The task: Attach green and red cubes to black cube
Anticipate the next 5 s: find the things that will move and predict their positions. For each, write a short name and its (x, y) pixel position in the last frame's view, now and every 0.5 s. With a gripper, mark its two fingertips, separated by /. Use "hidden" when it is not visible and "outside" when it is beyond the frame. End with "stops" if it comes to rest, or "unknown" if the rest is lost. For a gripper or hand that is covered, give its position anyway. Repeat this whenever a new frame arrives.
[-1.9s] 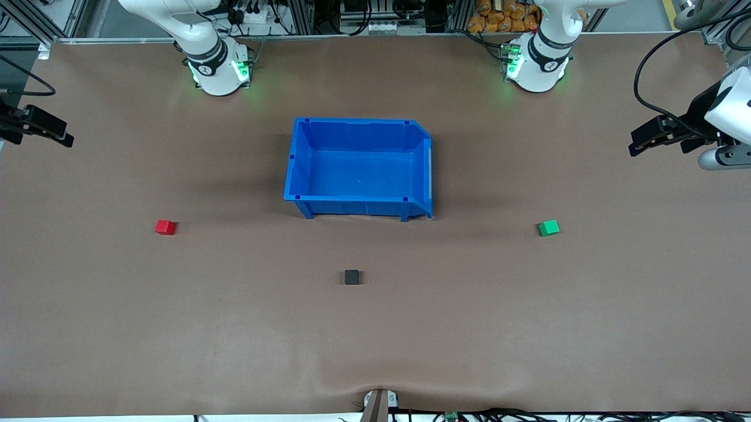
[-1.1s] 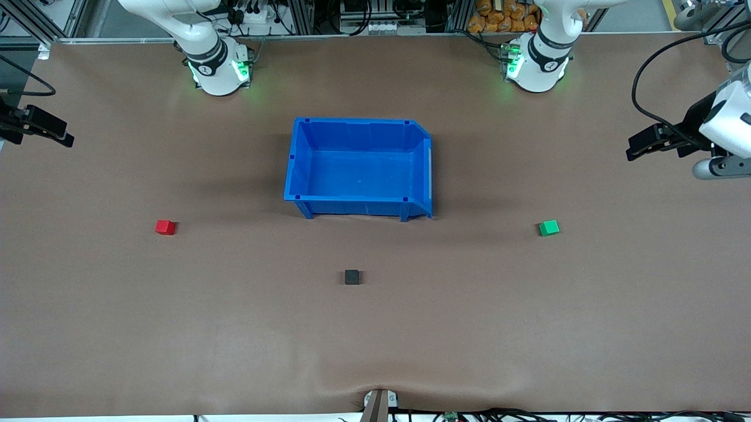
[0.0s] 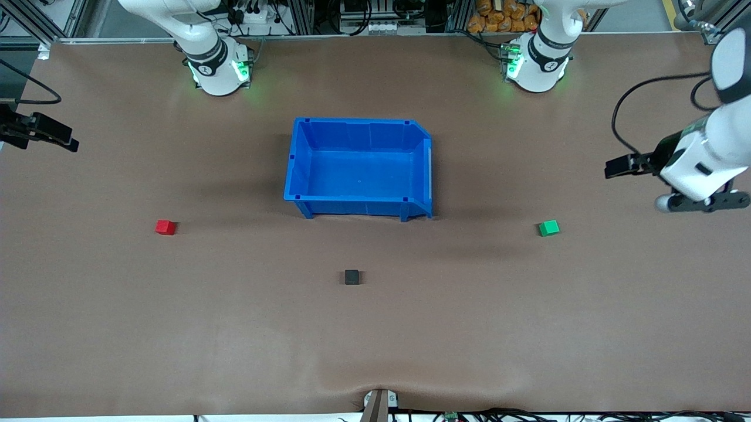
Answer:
green cube: (549, 227) (549, 227) (549, 227) (549, 227) (549, 227) (549, 227) (549, 227) (549, 227) (548, 235) (524, 247) (480, 255)
left gripper: (77, 148)/(72, 132) (80, 150)/(74, 135) (86, 156)/(81, 143) (94, 171)/(90, 159) (103, 185)/(99, 174) (110, 195)/(107, 186) (121, 203)/(119, 194) (124, 207)/(121, 198) (126, 210)/(124, 202) (131, 216)/(129, 207) (137, 220)/(135, 212)
right gripper: (606, 175)/(607, 164) (588, 196)/(588, 187) (575, 218)/(575, 209) (554, 234)/(554, 226) (541, 238)/(541, 230) (537, 239)/(537, 231) (537, 238)/(537, 230) (540, 237)/(540, 229) (540, 245)/(540, 237) (522, 259)/(520, 250) (483, 269)/(480, 258)

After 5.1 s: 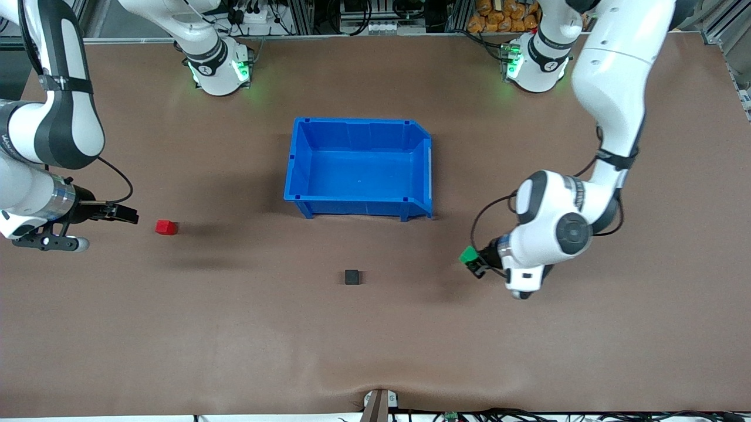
green cube: (468, 256) (427, 260) (398, 269) (380, 274) (370, 275) (366, 273) stops
left gripper: (138, 220)/(136, 212) (142, 226)/(142, 218) (149, 230)/(149, 223) (154, 235)/(154, 228) (155, 236)/(154, 229) (159, 238)/(157, 231) (164, 240)/(163, 233) (169, 240)/(168, 233) stops
right gripper: (472, 270)/(468, 259) (432, 274)/(432, 259) (404, 280)/(406, 263) (387, 284)/(389, 265) (377, 284)/(378, 266) (373, 282)/(374, 263) (371, 281)/(371, 262) (372, 277)/(372, 258) (373, 278)/(375, 258) (374, 283)/(378, 260) (401, 283)/(407, 264)

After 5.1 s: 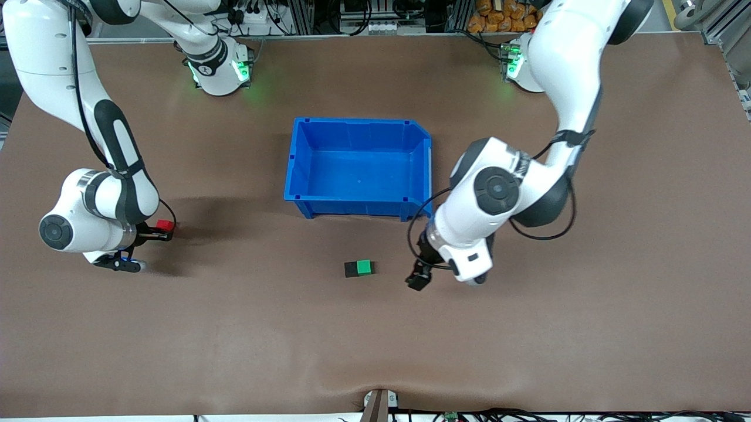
red cube: (165, 227) (168, 227) (171, 226) (174, 225) (182, 226) (188, 229) (193, 232) (202, 236) (208, 241) (219, 244) (234, 247)
left gripper: (171, 238)/(171, 230) (173, 238)/(172, 229) (175, 237)/(173, 228) (178, 236)/(175, 227) (185, 235)/(180, 225) (190, 239)/(184, 227) (193, 243)/(186, 228) (201, 248)/(194, 231) (206, 253)/(200, 235) (217, 256)/(211, 238) (232, 258)/(227, 240)
right gripper: (408, 282)/(415, 265) (468, 264)/(478, 255) (528, 246)/(541, 245) (576, 231)/(591, 238) (588, 227)/(604, 235) (590, 215)/(606, 221) (598, 196)/(609, 197) (630, 164)/(635, 147) (634, 150)/(637, 131) (634, 143)/(636, 123) (632, 141)/(635, 121)

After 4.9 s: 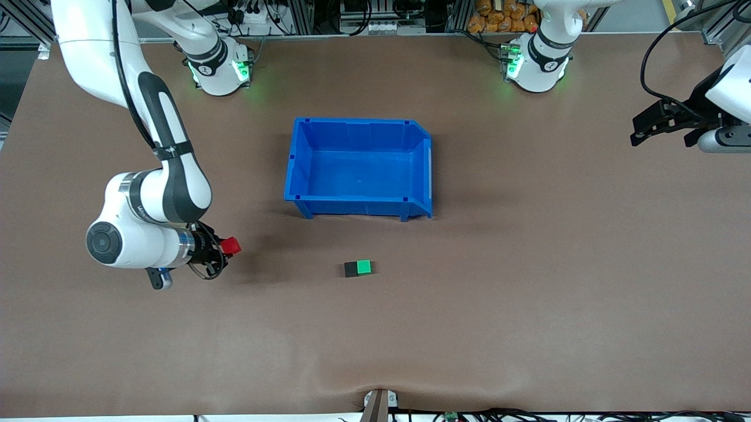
red cube: (230, 246) (250, 249) (266, 252) (279, 256) (291, 259) (303, 262) (312, 265) (322, 268) (329, 270) stops
left gripper: (228, 258)/(223, 239) (246, 260)/(243, 242) (263, 263)/(259, 244) (277, 266)/(274, 248) (288, 269)/(286, 251) (299, 272)/(298, 253) (309, 275)/(308, 256) (318, 278)/(318, 259) (326, 280)/(325, 261) (329, 281)/(328, 262) (332, 280)/(330, 261)

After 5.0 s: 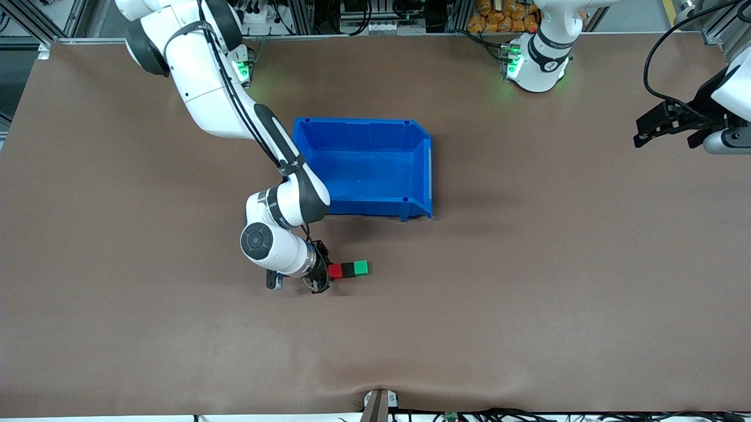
left gripper: (332, 280)/(330, 261) (332, 283)/(330, 261) (333, 287)/(332, 258) (333, 292)/(332, 257) (332, 295)/(331, 260) (332, 295)/(330, 259) (330, 291)/(328, 255) (322, 289)/(317, 254) (308, 287)/(300, 251) (297, 284)/(284, 250) (274, 279)/(256, 246)

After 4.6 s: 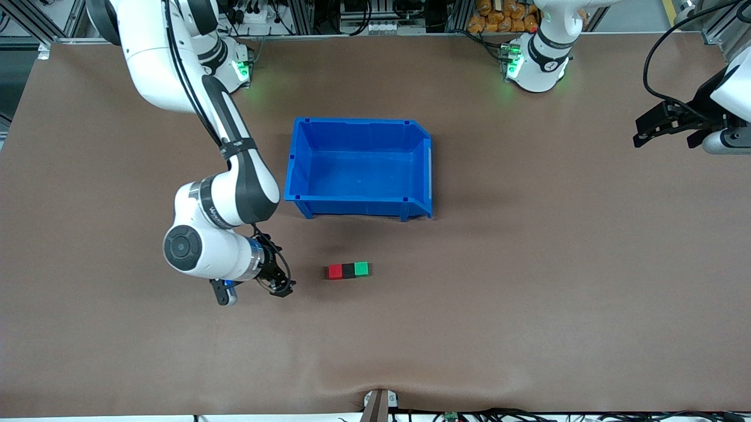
left gripper: (295, 284)/(280, 250) (268, 278)/(249, 245) (249, 273)/(226, 243) (235, 271)/(217, 252) (215, 270)/(208, 262) (200, 266)/(195, 257) (176, 255)/(173, 248) (157, 247)/(153, 240) (139, 238)/(135, 230) (121, 227)/(115, 218) (103, 216)/(96, 206)

